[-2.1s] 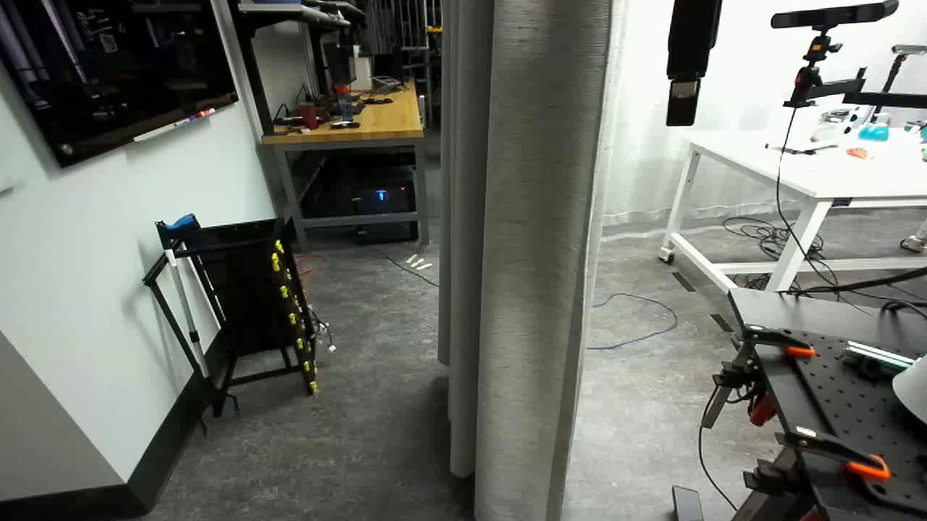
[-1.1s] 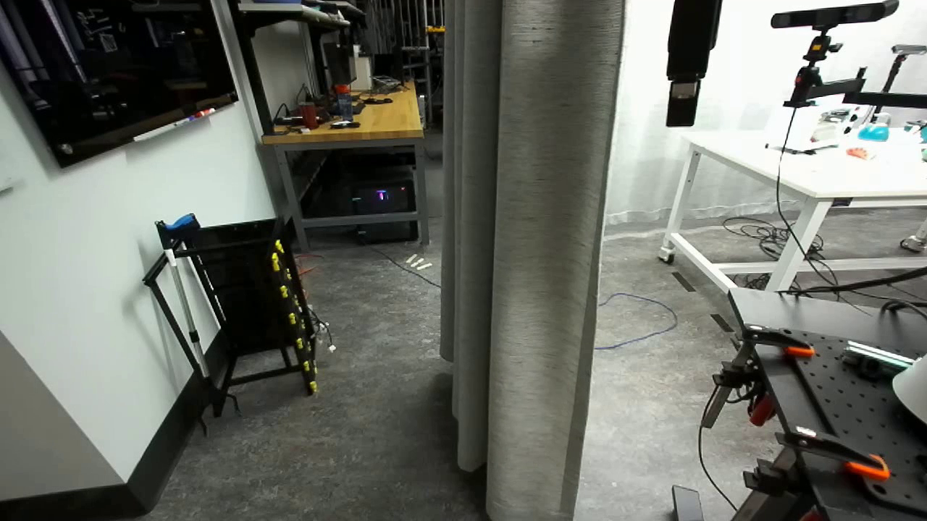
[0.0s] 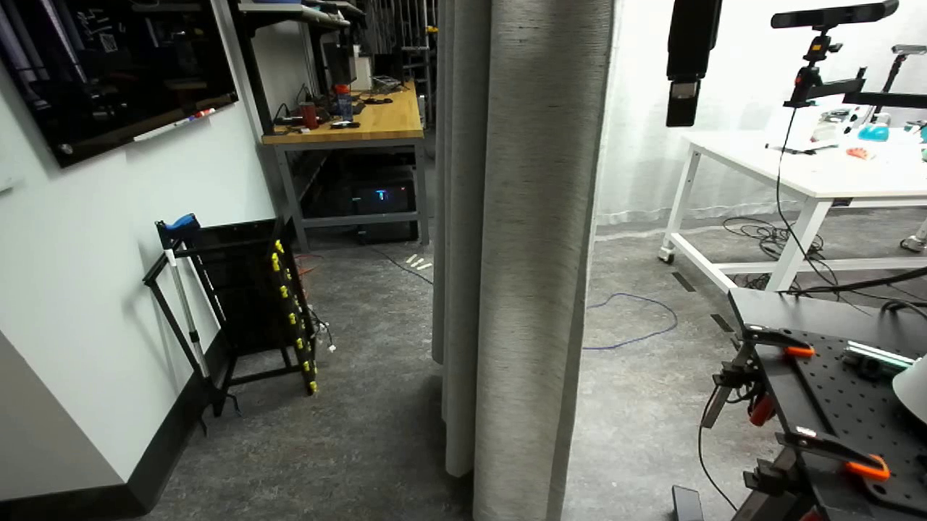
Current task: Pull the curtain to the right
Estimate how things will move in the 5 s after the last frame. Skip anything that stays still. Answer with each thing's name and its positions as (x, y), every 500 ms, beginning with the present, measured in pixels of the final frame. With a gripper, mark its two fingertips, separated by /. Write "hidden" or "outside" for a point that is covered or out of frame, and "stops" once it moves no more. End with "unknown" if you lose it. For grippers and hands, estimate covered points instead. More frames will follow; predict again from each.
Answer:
gripper: (684, 100)/(678, 125) (684, 100)/(678, 125) (684, 100)/(678, 125) (684, 100)/(678, 125) (675, 107)/(668, 131) (649, 110)/(637, 130) (649, 102)/(636, 116) (640, 92)/(624, 102) (641, 91)/(614, 96) (634, 84)/(601, 86) (608, 59)/(568, 51)

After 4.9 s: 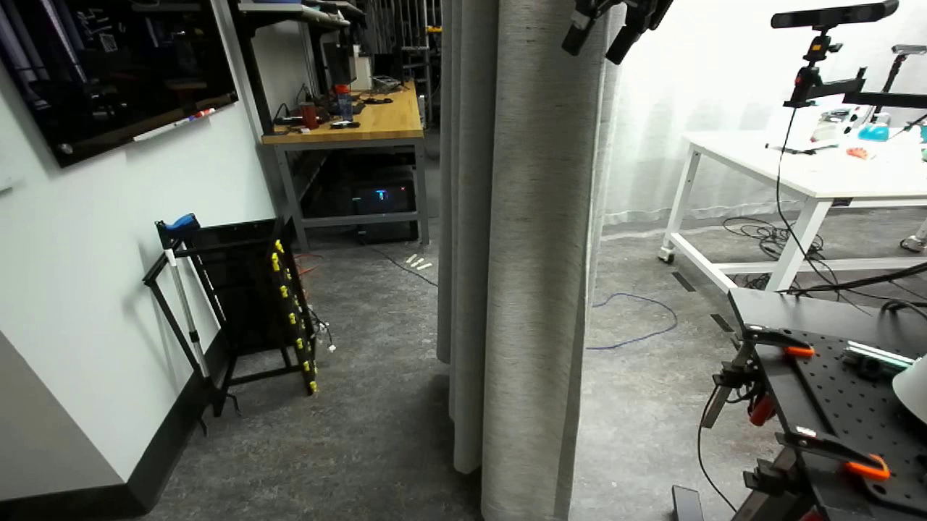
grey curtain: (523, 243) (520, 243) (517, 243) (519, 243) (521, 243) (553, 239) (634, 240) (692, 252) (638, 250) (584, 248) (542, 245)
gripper: (610, 61)/(571, 53) (605, 48)/(563, 36) (604, 39)/(563, 24) (588, 42)/(571, 36) (583, 44)/(582, 44) (678, 38)/(678, 37) outside outside outside outside outside

